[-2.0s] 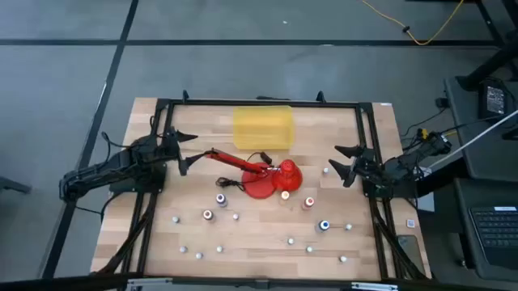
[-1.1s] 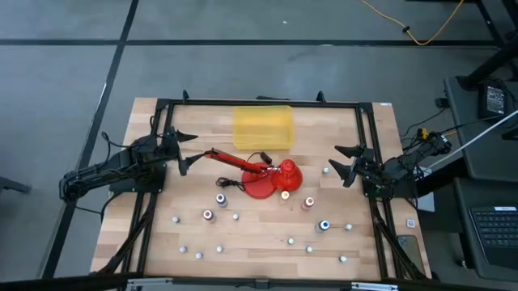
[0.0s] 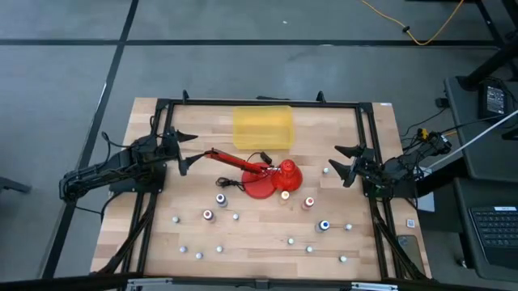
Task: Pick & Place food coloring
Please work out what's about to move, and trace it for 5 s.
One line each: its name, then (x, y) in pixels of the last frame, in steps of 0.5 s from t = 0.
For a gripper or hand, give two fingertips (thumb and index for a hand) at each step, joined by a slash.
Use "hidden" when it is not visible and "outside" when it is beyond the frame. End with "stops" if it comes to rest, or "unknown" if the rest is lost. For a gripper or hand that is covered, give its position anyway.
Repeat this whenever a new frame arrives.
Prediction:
robot's left gripper: (198, 136)/(204, 154) (198, 136)/(204, 153) (198, 136)/(204, 153) (197, 134)/(204, 150) (196, 133)/(203, 147) (175, 108)/(188, 118) (176, 94)/(193, 107) (189, 116)/(205, 130) (185, 157)/(200, 170) (183, 184)/(199, 197) (166, 196)/(183, 209)

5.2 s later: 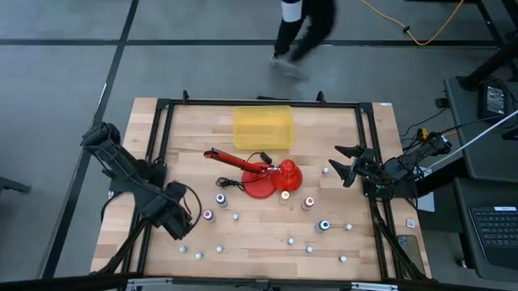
robot's left gripper: (161, 202)/(177, 215) (165, 209)/(180, 221) (169, 211)/(183, 222) (172, 215)/(181, 222) (180, 221)/(184, 224) (184, 218)/(187, 220) (186, 199)/(188, 201) (207, 170)/(210, 173) (224, 145)/(226, 148) (248, 117)/(250, 120) (255, 109)/(257, 111)

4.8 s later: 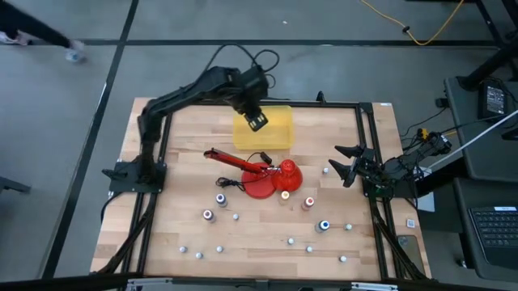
robot's left gripper: (255, 111)/(257, 113) (251, 113)/(252, 116) (251, 121)/(252, 124) (246, 130)/(248, 132) (244, 136)/(246, 138) (246, 137)/(247, 140) (246, 138)/(247, 140) (244, 139)/(247, 143) (244, 135)/(249, 142) (243, 123)/(249, 130) (227, 112)/(233, 120)

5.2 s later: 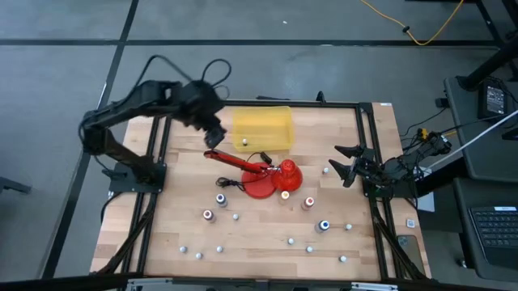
robot's left gripper: (220, 122)/(225, 131) (215, 162)/(219, 172) (195, 204)/(197, 216) (174, 231)/(175, 239) (177, 238)/(178, 244) (175, 240)/(179, 247) (181, 243)/(185, 249) (184, 247)/(188, 253) (184, 248)/(187, 252) (190, 244)/(192, 247) (196, 226)/(198, 229)

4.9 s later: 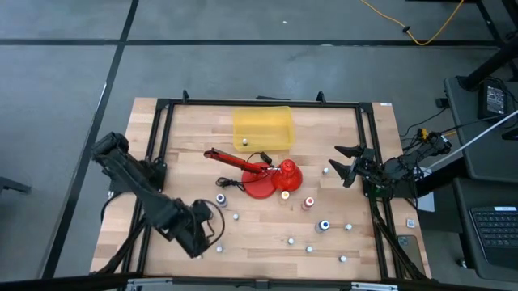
human hand: outside outside outside outside outside (246, 286)/(254, 276) (249, 275)/(256, 266) (254, 278)/(261, 269) (263, 277)/(269, 270) (267, 281)/(274, 274) (276, 289)/(283, 284)
robot's left gripper: (195, 228)/(197, 231) (200, 218)/(202, 222) (223, 191)/(224, 194) (250, 164)/(251, 167) (251, 122)/(252, 124) (249, 104)/(250, 107) (250, 104)/(251, 107) (247, 108)/(248, 110) (250, 114)/(251, 116) (252, 118)/(253, 120) (257, 128)/(257, 131)

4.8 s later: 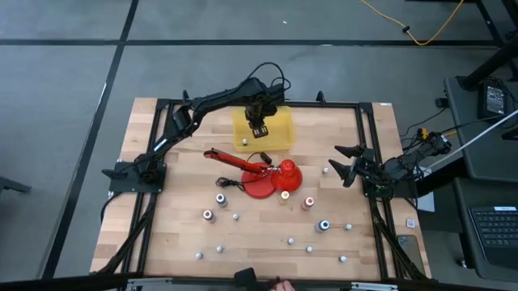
human hand: (272, 289)/(278, 283) (282, 289)/(289, 285) outside outside outside outside outside outside outside outside outside
robot's left gripper: (255, 124)/(256, 127) (256, 129)/(257, 132) (260, 134)/(261, 136) (263, 137)/(264, 140) (262, 134)/(264, 140) (259, 122)/(261, 129) (244, 111)/(248, 119) (228, 110)/(232, 118) (234, 127)/(236, 136) (226, 186)/(228, 195) (215, 208)/(222, 213)

